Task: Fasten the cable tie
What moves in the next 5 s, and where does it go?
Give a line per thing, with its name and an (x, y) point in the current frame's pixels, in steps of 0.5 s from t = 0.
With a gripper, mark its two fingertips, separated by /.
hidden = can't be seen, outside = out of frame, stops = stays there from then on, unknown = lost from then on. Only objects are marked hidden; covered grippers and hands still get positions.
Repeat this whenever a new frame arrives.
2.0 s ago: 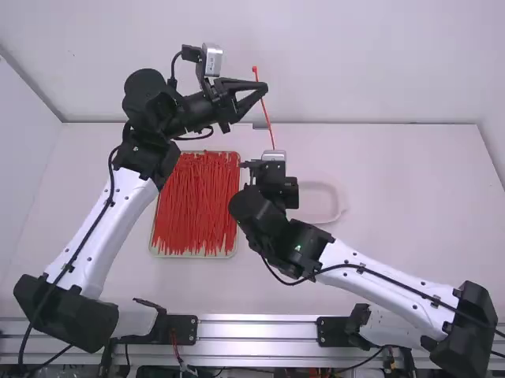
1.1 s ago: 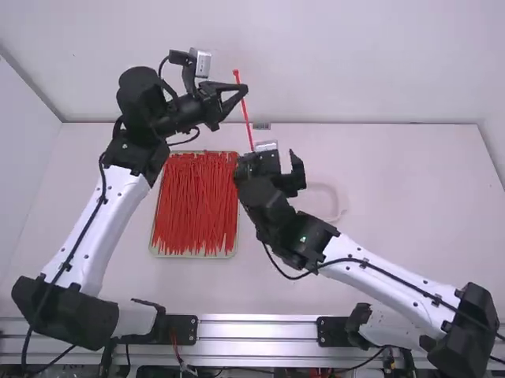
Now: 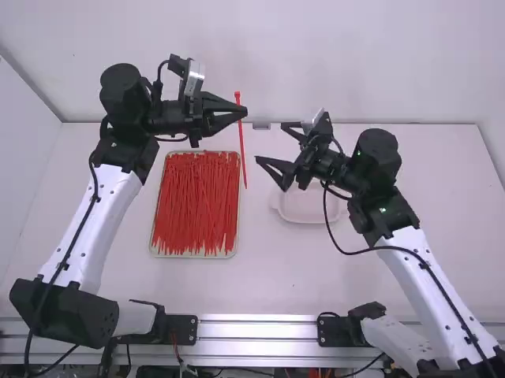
robot's left gripper: (246, 111)/(246, 111) (247, 111)/(247, 111) (247, 110)/(247, 110) (250, 109)/(250, 109) (250, 102)/(250, 110) (249, 100)/(249, 110) (247, 104)/(247, 104) (248, 102)/(248, 107) (247, 96)/(248, 108) (247, 101)/(247, 101) (248, 108)/(248, 108)
robot's right gripper: (257, 158)/(281, 127) (253, 164)/(261, 127) (244, 164)/(245, 145) (242, 157)/(242, 157) (242, 156)/(242, 156) (242, 156)/(242, 156) (242, 156)/(242, 156) (243, 157)/(243, 157) (244, 156)/(244, 156) (244, 156)/(244, 156) (250, 174)/(254, 142)

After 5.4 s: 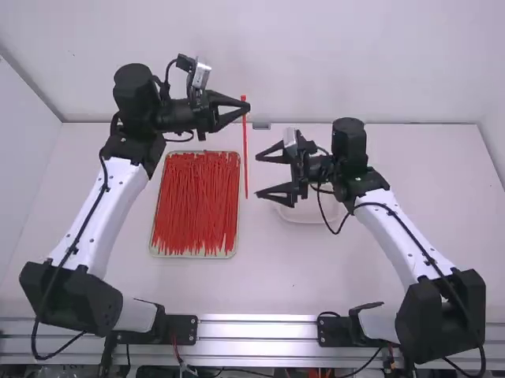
red cable tie: (245, 146) (237, 143) (236, 143) (236, 152) (236, 160) (235, 165) (237, 167) (239, 167) (242, 167) stops
robot's left gripper: (249, 106)/(249, 106) (234, 97)/(234, 97) (235, 98)/(235, 98) (236, 107)/(236, 107) (238, 115)/(238, 115) (239, 120)/(239, 120) (238, 119)/(238, 119) (239, 118)/(239, 118) (240, 118)/(240, 118) stops
robot's right gripper: (258, 193)/(257, 158) (269, 199)/(266, 162) (259, 202)/(258, 163) (251, 206)/(247, 165) (253, 204)/(246, 165) (253, 202)/(244, 174) (247, 205)/(244, 190) (243, 205)/(241, 197) (242, 202)/(241, 197) stops

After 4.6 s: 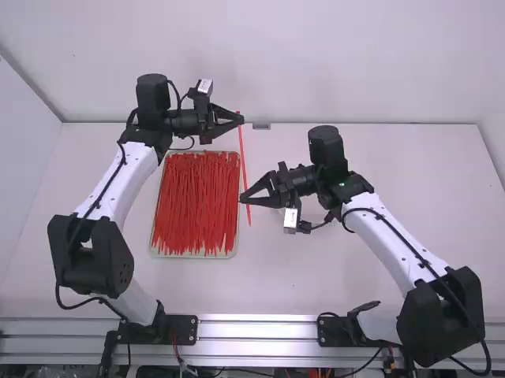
red cable tie: (244, 167) (244, 167) (245, 168) (249, 169) (249, 168) (246, 166) (243, 157) (240, 143) (240, 139) stops
robot's left gripper: (244, 119)/(244, 119) (244, 119)/(244, 119) (243, 119)/(243, 119) (244, 122)/(244, 122) (244, 121)/(244, 121) (244, 122)/(244, 122) (245, 110)/(245, 110) (247, 107)/(247, 107) (247, 107)/(247, 107) (247, 116)/(247, 116) (247, 117)/(247, 117)
robot's right gripper: (242, 200)/(242, 200) (242, 200)/(242, 200) (242, 200)/(242, 200) (248, 207)/(248, 207) (248, 203)/(248, 203) (246, 203)/(246, 203) (233, 176)/(233, 176) (228, 149)/(228, 149) (232, 152)/(232, 152) (230, 161)/(230, 161) (234, 150)/(234, 150)

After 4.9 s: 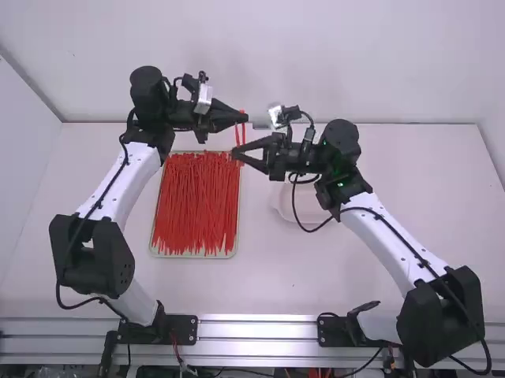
red cable tie: (241, 140) (242, 135) (241, 135) (243, 133) (245, 133) (247, 132) (247, 132) (247, 132) (246, 132) (247, 131) (249, 129)
robot's right gripper: (233, 152)/(233, 152) (234, 146)/(234, 146) (235, 144)/(235, 144) (237, 142)/(237, 142) (239, 140)/(239, 140) (241, 138)/(241, 138) (236, 141)/(236, 141) (241, 138)/(241, 138) (241, 135)/(241, 135) (239, 132)/(239, 132) (242, 129)/(242, 129)

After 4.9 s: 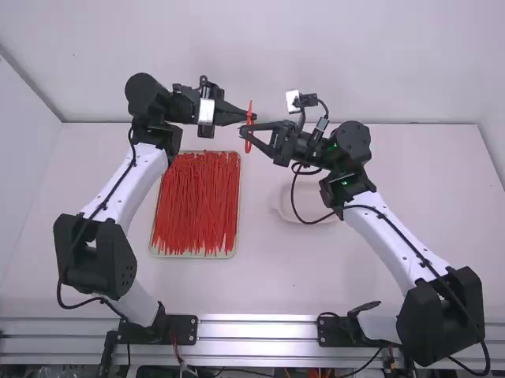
red cable tie: (249, 129) (252, 128) (255, 126) (258, 125) (256, 129) (256, 137) (264, 143) (265, 145) (265, 145) stops
robot's left gripper: (257, 117)/(257, 117) (259, 117)/(259, 117) (262, 115)/(262, 115) (264, 116)/(264, 116) (262, 120)/(262, 120) (262, 128)/(262, 128) (273, 135)/(273, 135) (272, 137)/(272, 137) (273, 137)/(273, 137) (272, 144)/(272, 144) (270, 161)/(270, 161)
robot's right gripper: (242, 129)/(242, 129) (245, 127)/(245, 127) (250, 123)/(250, 123) (253, 121)/(253, 121) (262, 121)/(264, 119) (269, 114)/(272, 113) (267, 120)/(267, 119) (265, 124)/(265, 124) (267, 122)/(267, 122) (266, 124)/(266, 124) (268, 116)/(268, 116)

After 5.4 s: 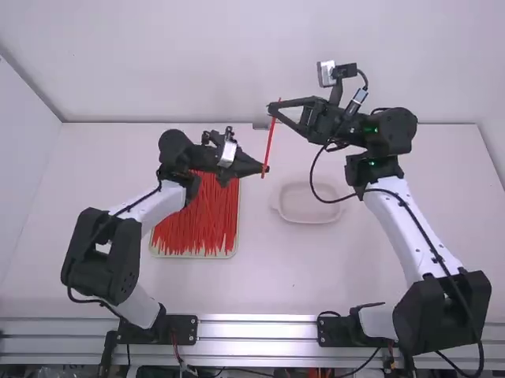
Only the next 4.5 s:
red cable tie: (270, 141) (262, 133) (253, 126) (247, 104) (255, 100) (258, 101) (258, 101) (261, 100) (264, 99) (268, 98)
robot's left gripper: (268, 170)/(268, 170) (267, 180)/(267, 180) (256, 166)/(256, 166) (248, 136)/(248, 136) (252, 131)/(252, 131) (258, 135)/(258, 135) (258, 135)/(258, 135) (258, 135)/(258, 135) (260, 136)/(260, 136) (257, 115)/(254, 147)
robot's right gripper: (271, 107)/(271, 107) (275, 95)/(274, 87) (285, 97)/(286, 95) (274, 113)/(276, 112) (256, 120)/(259, 118) (254, 120)/(256, 118) (254, 119)/(256, 118) (254, 119)/(256, 118) (255, 119)/(255, 119) (258, 124)/(258, 124)

